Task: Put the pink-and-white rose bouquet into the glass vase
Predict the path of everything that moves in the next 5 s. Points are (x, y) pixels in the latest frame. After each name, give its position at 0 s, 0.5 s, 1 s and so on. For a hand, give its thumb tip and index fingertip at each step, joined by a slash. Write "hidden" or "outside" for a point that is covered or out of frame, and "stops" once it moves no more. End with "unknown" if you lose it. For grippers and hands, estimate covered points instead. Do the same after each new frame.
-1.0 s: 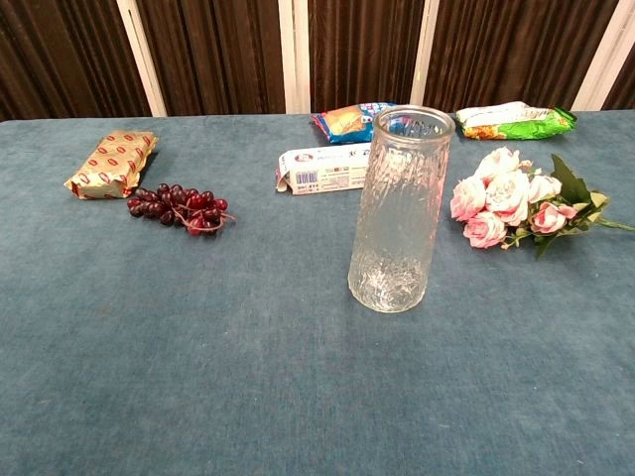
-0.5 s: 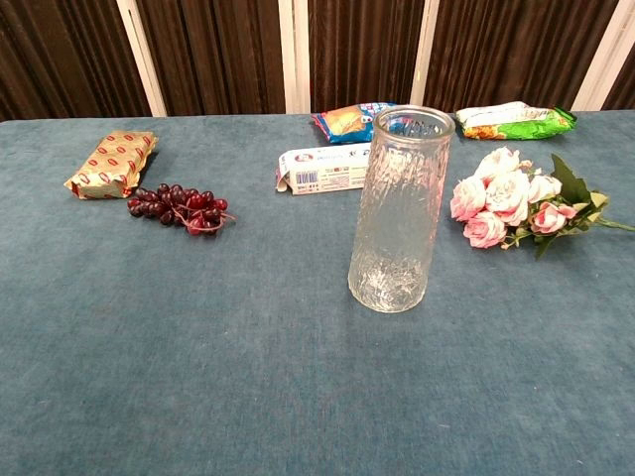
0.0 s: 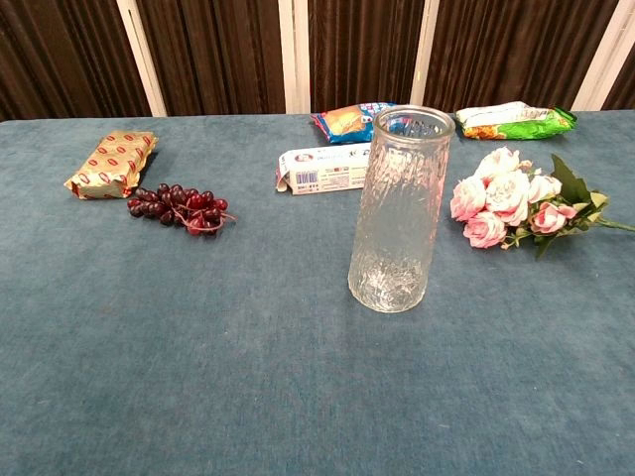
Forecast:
pink-and-white rose bouquet: (530, 202) (530, 202) (529, 203) (526, 204) (526, 187) (538, 114) hidden hidden hidden hidden hidden
right robot hand: outside (633, 203)/(596, 121) (558, 234)/(526, 154) (509, 241)/(490, 174) (508, 201)/(487, 140) (510, 120)/(504, 65) outside outside outside outside outside

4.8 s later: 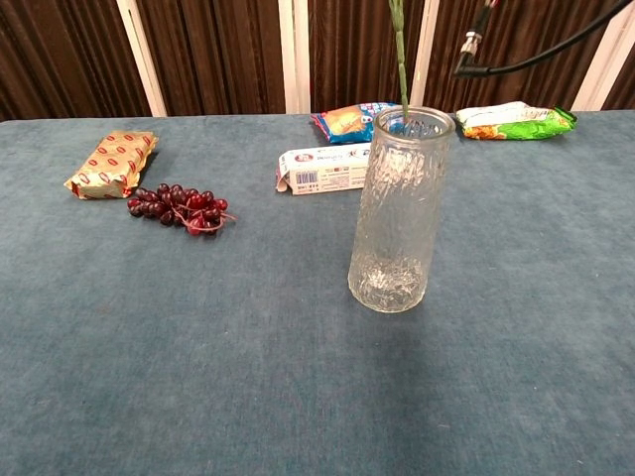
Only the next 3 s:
pink-and-white rose bouquet: hidden (415, 5) (415, 20) (407, 48) (395, 65) stops
right robot hand: outside outside outside outside (401, 5)/(411, 10) (466, 0)/(458, 9) outside

